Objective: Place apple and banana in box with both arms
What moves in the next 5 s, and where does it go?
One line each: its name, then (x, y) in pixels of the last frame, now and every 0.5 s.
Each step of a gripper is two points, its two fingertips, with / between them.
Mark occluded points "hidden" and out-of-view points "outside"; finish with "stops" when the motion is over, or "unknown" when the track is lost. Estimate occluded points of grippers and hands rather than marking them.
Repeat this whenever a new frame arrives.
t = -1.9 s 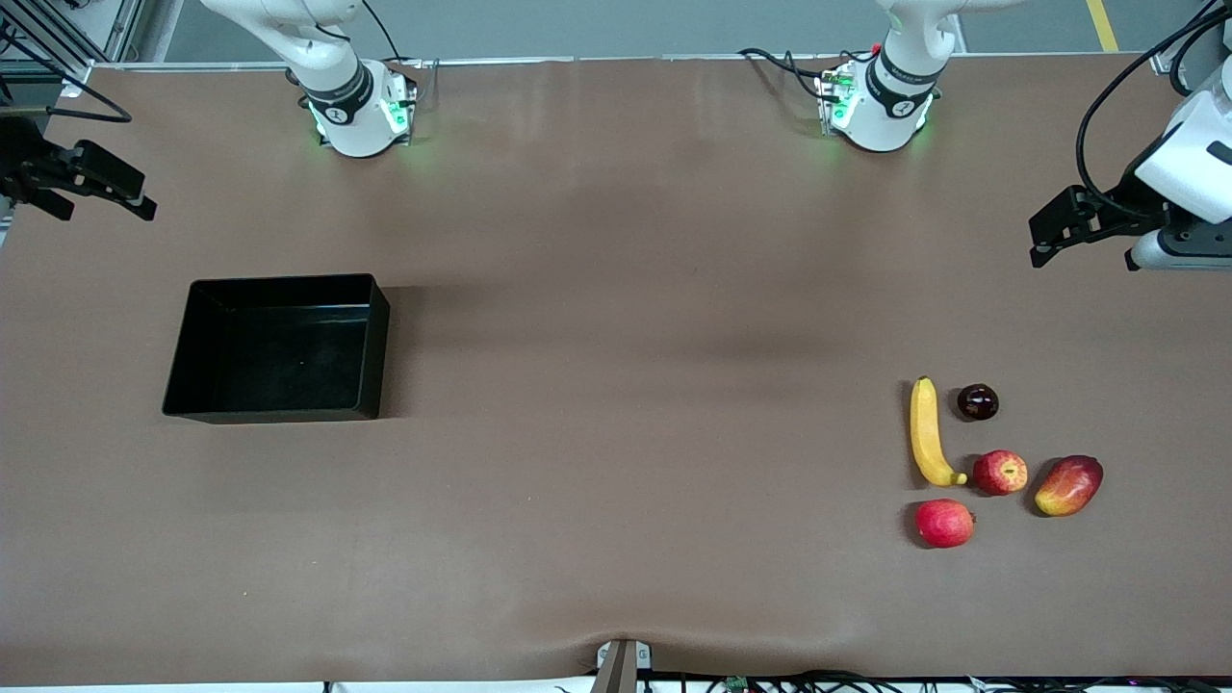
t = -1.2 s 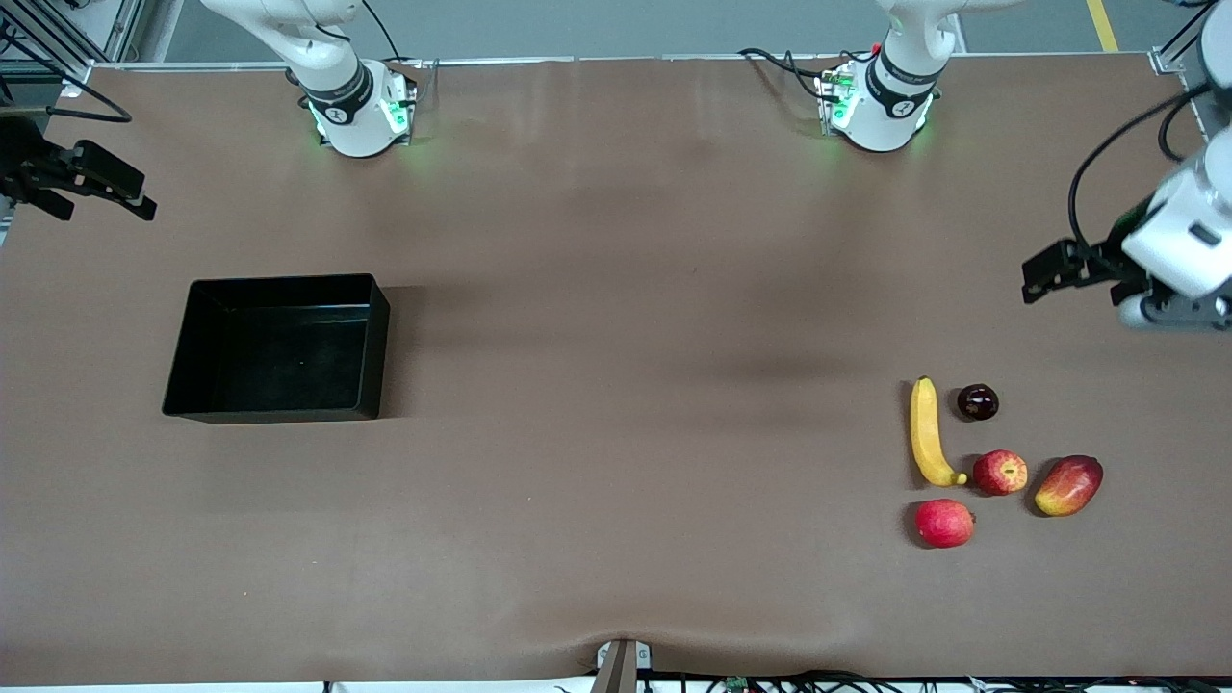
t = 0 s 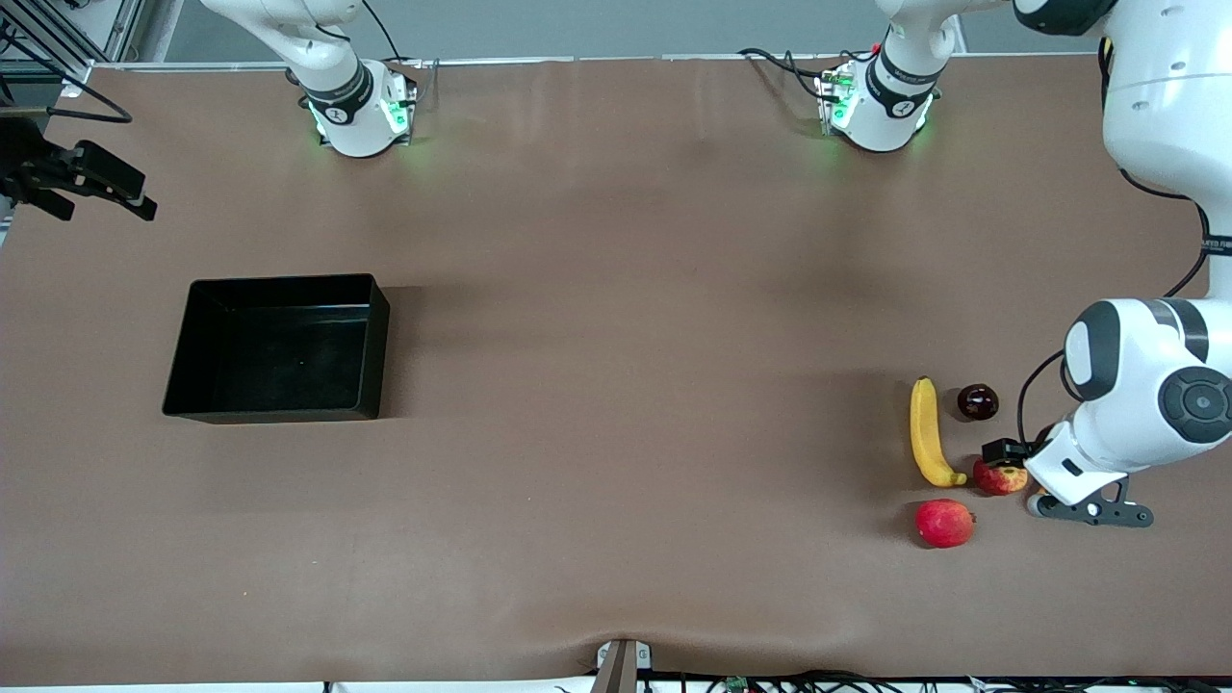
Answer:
black box: (277, 348) (277, 348) (277, 348) (277, 348) (275, 348) (274, 348) (283, 334) (336, 320) (457, 328) (571, 350) (629, 365)
red-yellow apple: (999, 472) (999, 472) (1000, 473) (1008, 475) (1002, 447) (996, 419) (944, 401) (873, 388) (836, 382) (819, 382) (793, 379)
robot's left gripper: (993, 465)/(1056, 470) (989, 472)/(1048, 477) (976, 467)/(1031, 473) (991, 474)/(1030, 479) (1021, 451)/(1066, 458) (991, 408)/(1037, 414) (919, 389)/(963, 390) (843, 380)/(886, 377) (811, 374)/(853, 370) (792, 375)/(833, 369) (786, 373)/(827, 367)
robot's right gripper: (74, 213)/(151, 213) (62, 224)/(141, 222) (99, 289)/(163, 287) (99, 348)/(153, 350) (114, 357)/(166, 357) (163, 342)/(188, 340) (185, 328)/(188, 328) (223, 316)/(225, 315) (345, 320)/(348, 320) (484, 332)/(487, 332) (550, 343)/(553, 343)

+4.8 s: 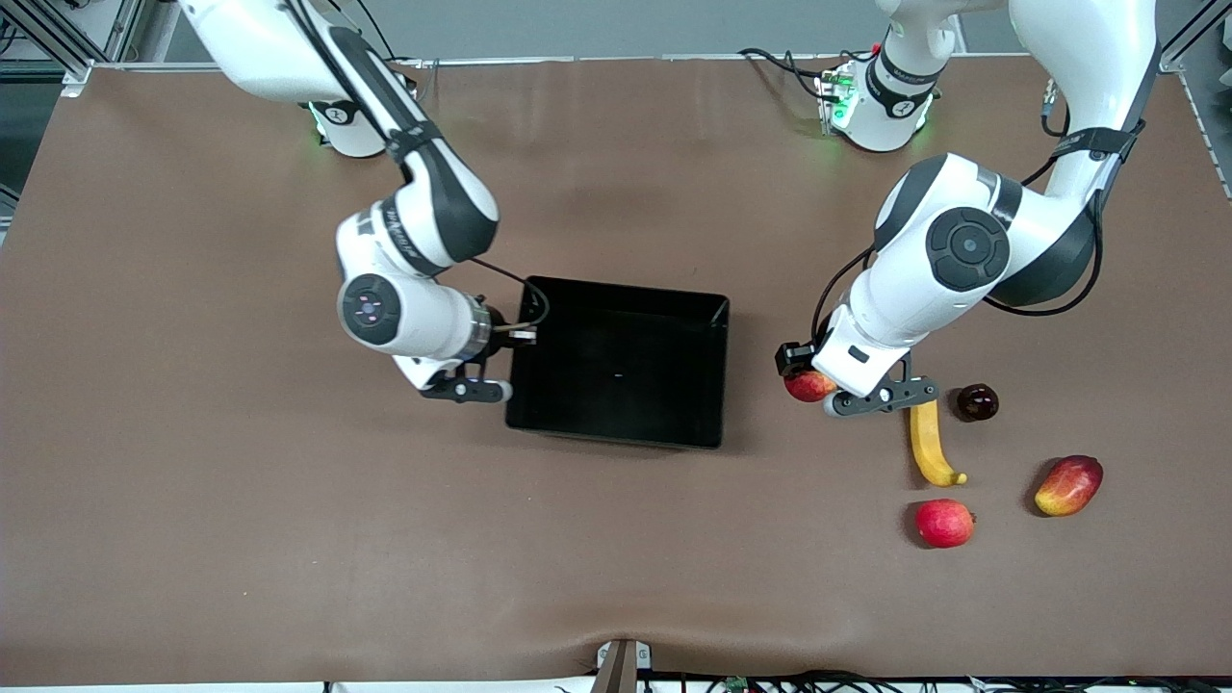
black box: (620, 362) (639, 368) (654, 373) stops
red-yellow apple: (810, 381) (773, 377) (741, 373) hidden hidden hidden (687, 356) stops
yellow banana: (930, 435) (930, 435) (930, 435) (930, 435) (930, 435) (930, 435) (930, 435) (930, 435) (930, 435) (914, 426) (881, 408)
robot's left gripper: (787, 373)/(827, 367) (779, 372)/(819, 365) (708, 366)/(746, 359) (671, 358)/(707, 353) (668, 356)/(703, 351) (683, 378)/(737, 366) (827, 419)/(890, 412) (902, 439)/(960, 434) (910, 445)/(961, 444) (915, 445)/(938, 445) (884, 434)/(910, 435)
robot's right gripper: (520, 340)/(523, 340) (556, 344)/(571, 346) (485, 356)/(540, 363) (330, 361)/(392, 373) (173, 330)/(237, 347) (93, 268)/(165, 280) (105, 266)/(174, 263) (128, 261)/(198, 256) (112, 268)/(185, 262) (89, 265)/(165, 259) (83, 250)/(159, 244)

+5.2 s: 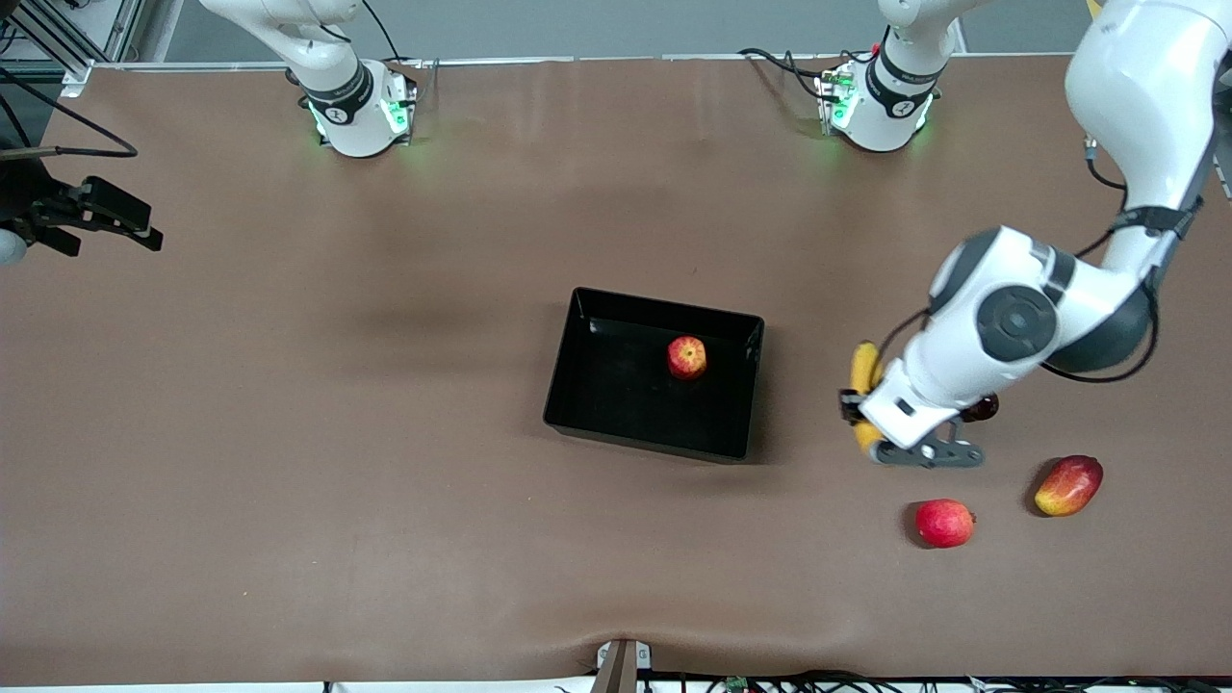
yellow banana: (868, 400) (765, 386) (663, 372) (618, 367) stops
robot's left gripper: (853, 420)/(880, 421) (728, 385)/(756, 389) (639, 379)/(664, 385) (598, 382)/(622, 389) (600, 382)/(622, 386) (587, 383)/(631, 390) (629, 386)/(692, 384) (781, 405)/(851, 390) (891, 366)/(968, 350) (1006, 322)/(1087, 306) (1015, 284)/(1098, 274)

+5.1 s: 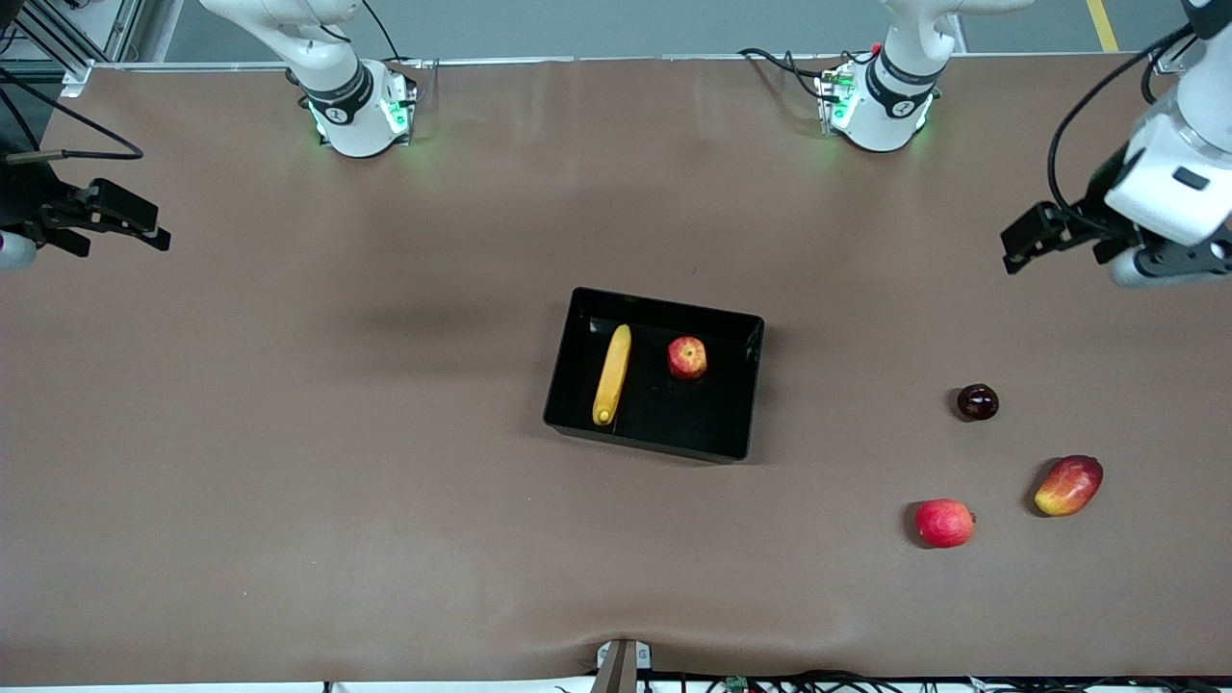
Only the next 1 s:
robot's left gripper: (1010, 270)/(1093, 261) (999, 234)/(1079, 229) (1014, 232)/(1095, 228)

